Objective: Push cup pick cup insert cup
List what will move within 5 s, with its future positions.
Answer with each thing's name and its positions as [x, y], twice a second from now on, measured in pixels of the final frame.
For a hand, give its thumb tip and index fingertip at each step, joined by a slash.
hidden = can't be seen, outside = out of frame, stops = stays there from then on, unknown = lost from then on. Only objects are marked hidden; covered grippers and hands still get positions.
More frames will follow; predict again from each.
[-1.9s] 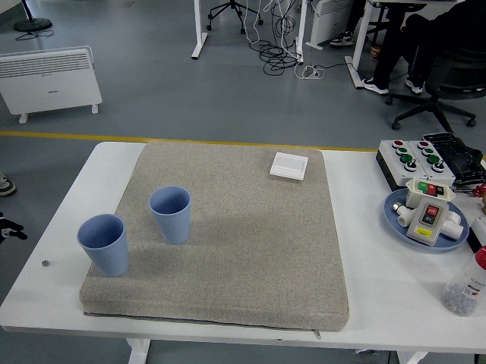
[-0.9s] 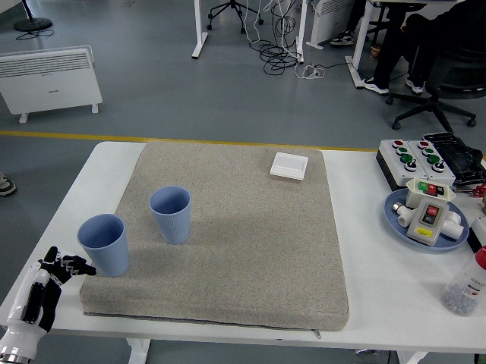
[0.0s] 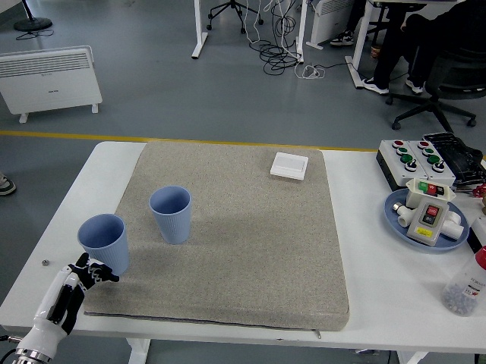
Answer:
blue ribbed cup: [104, 244] [104, 244] [108, 240] [114, 233] [119, 224] [125, 216] [127, 211] [126, 211] [127, 209] [129, 205] [131, 201]
black and white robot hand: [85, 254]/[111, 270] [85, 255]/[108, 271] [94, 247]/[116, 264] [103, 238]/[123, 256] [112, 228]/[131, 246] [120, 219]/[137, 237] [125, 215]/[140, 233] [123, 216]/[137, 235] [126, 214]/[140, 233] [126, 208]/[139, 227] [128, 202]/[141, 221]

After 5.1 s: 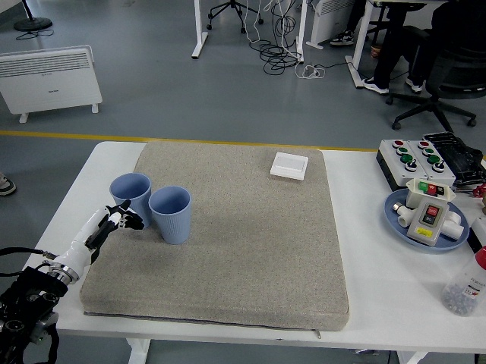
black and white robot hand: [128, 201]/[141, 220] [131, 199]/[143, 218] [130, 196]/[143, 214] [108, 196]/[122, 213] [94, 171]/[104, 167] [150, 192]/[153, 149] [185, 238]/[204, 180] [184, 234]/[204, 178] [171, 227]/[197, 183] [174, 221]/[198, 187] [176, 224]/[200, 191]

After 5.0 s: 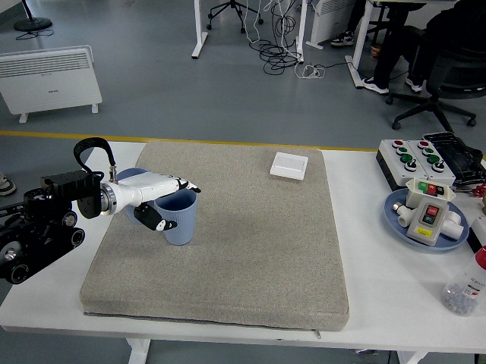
blue ribbed cup: [176, 215] [178, 200] [166, 161] [136, 142] [127, 152] [122, 159] [123, 166] [133, 188] stops
black and white robot hand: [176, 224]/[200, 191] [178, 210]/[202, 175] [167, 173]/[191, 133] [139, 152]/[157, 112] [130, 162]/[147, 124] [126, 168]/[142, 131] [128, 172]/[141, 132] [141, 174]/[147, 123] [153, 156]/[155, 96] outside outside

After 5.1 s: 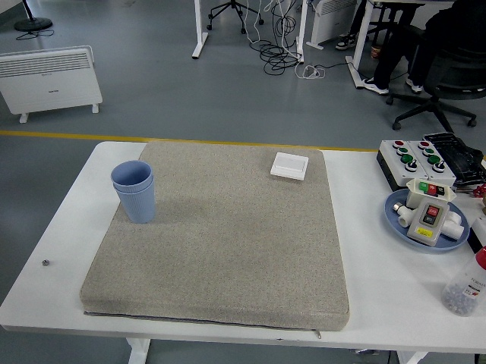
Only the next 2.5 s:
black and white robot hand: outside outside outside [0, 220]/[16, 177] [0, 220]/[19, 178] [0, 221]/[24, 184]

